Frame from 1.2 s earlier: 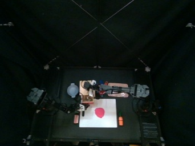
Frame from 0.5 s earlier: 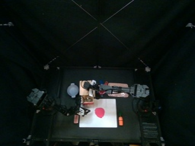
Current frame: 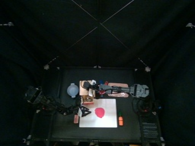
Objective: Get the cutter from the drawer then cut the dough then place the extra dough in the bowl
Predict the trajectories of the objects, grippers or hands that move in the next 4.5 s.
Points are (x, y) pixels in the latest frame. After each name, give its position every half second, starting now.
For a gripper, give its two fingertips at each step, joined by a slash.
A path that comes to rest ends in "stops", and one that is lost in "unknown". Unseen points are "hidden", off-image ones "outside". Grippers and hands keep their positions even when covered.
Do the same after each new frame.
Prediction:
left gripper: (91, 112)/(91, 112) (86, 107)/(86, 108) (80, 103)/(81, 104) (78, 101)/(78, 102) stops
right gripper: (89, 90)/(89, 89) (88, 94)/(88, 92) (87, 97)/(88, 95) (87, 100)/(87, 96) (87, 102)/(87, 97) (87, 101)/(88, 97) (87, 100)/(88, 98) (87, 100)/(87, 98) (86, 99)/(87, 98) (86, 98)/(86, 97)

